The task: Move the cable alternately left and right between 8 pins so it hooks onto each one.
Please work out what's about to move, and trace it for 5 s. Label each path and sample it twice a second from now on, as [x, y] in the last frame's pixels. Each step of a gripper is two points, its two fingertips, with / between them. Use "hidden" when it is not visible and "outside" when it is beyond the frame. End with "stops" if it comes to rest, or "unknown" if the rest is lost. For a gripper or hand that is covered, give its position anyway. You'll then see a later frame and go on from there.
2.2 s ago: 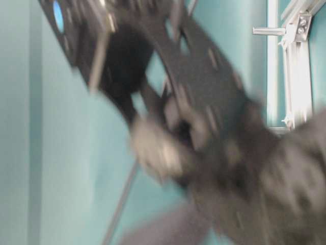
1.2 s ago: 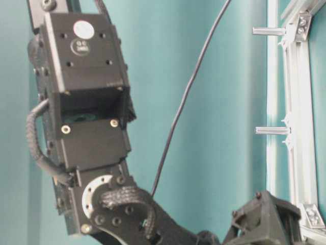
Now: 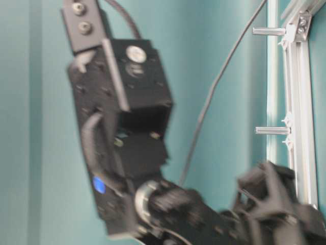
white flat cable: hidden hidden hidden [301, 234] [307, 240] [279, 239] [271, 230] [279, 225] [284, 226] [295, 222] [300, 199]
robot's right gripper: outside outside [304, 214]/[303, 203] outside outside outside/[258, 244] [267, 232]/[265, 224] [268, 206]/[267, 197] [282, 235]/[281, 225] [282, 243]/[281, 234] [308, 183]/[306, 174]

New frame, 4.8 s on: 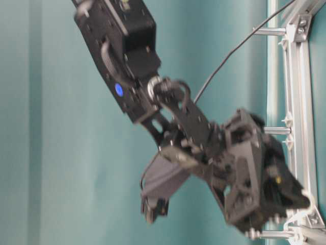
white flat cable: [301, 213] [298, 176] [281, 156] [276, 150] [273, 145] [273, 144] [274, 137] [282, 133] [280, 129] [277, 125] [275, 124]
robot's right gripper: [310, 215]/[307, 206] [308, 139]/[305, 132] [274, 97]/[270, 93] [269, 89]/[263, 89] [250, 76]/[246, 75] [244, 74]/[241, 73] [248, 62]/[245, 60] [252, 48]/[249, 46] [259, 38]/[256, 36] [262, 25]/[260, 23] [270, 27]/[267, 27]

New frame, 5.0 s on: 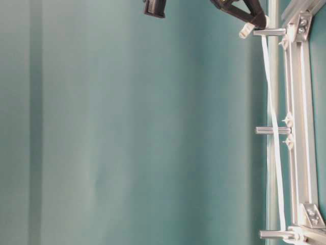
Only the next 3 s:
white flat cable: [275, 124] [275, 125] [278, 127] [283, 126] stops
robot's right gripper: [270, 27]/[267, 27] [275, 24]/[271, 25] [291, 18]/[276, 25] outside/[266, 9] outside/[236, 0] outside outside

